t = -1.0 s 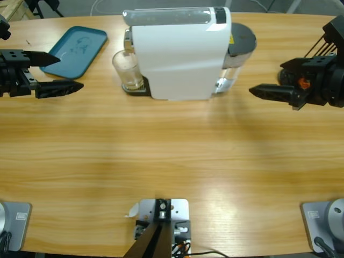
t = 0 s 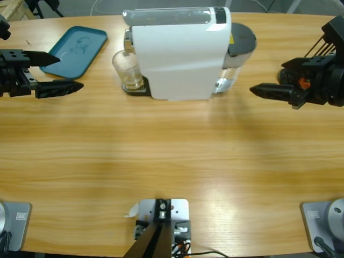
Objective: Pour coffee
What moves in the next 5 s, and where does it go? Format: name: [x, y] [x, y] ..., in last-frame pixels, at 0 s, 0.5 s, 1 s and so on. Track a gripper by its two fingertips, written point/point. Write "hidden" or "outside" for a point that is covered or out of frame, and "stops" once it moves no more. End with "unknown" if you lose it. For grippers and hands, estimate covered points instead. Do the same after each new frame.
robot's left gripper: [44, 54]/[66, 80] [44, 54]/[66, 80] [58, 46]/[74, 78] [74, 24]/[85, 57] [100, 39]/[106, 67] [109, 38]/[113, 65] [111, 40]/[117, 67] [116, 42]/[122, 70] [117, 46]/[123, 71] [120, 51]/[123, 63] [121, 56]/[121, 56]
robot's right gripper: [265, 91]/[294, 70] [266, 91]/[294, 70] [261, 95]/[289, 74] [261, 95]/[289, 75] [259, 96]/[288, 77] [255, 96]/[284, 78] [254, 95]/[283, 76] [254, 94]/[283, 76] [254, 92]/[283, 74] stops

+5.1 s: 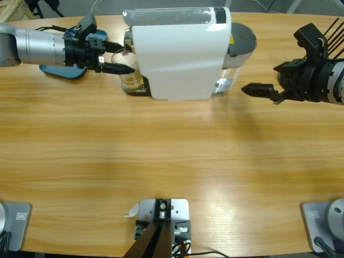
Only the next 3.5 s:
clear glass cup: [127, 69] [99, 55] [72, 40] [55, 27] [66, 36] [69, 39] stops
robot's left gripper: [121, 56]/[121, 56] [92, 39]/[92, 39] [56, 25]/[56, 25] [43, 13]/[43, 13] [57, 27]/[57, 27] [49, 26]/[72, 32] [43, 25]/[69, 31] outside/[24, 36]
robot's right gripper: [254, 91]/[284, 73] [254, 91]/[284, 73] [255, 91]/[284, 74] [257, 89]/[287, 72] [255, 89]/[285, 72] [254, 90]/[284, 73] [257, 88]/[288, 72] [281, 89]/[315, 70]

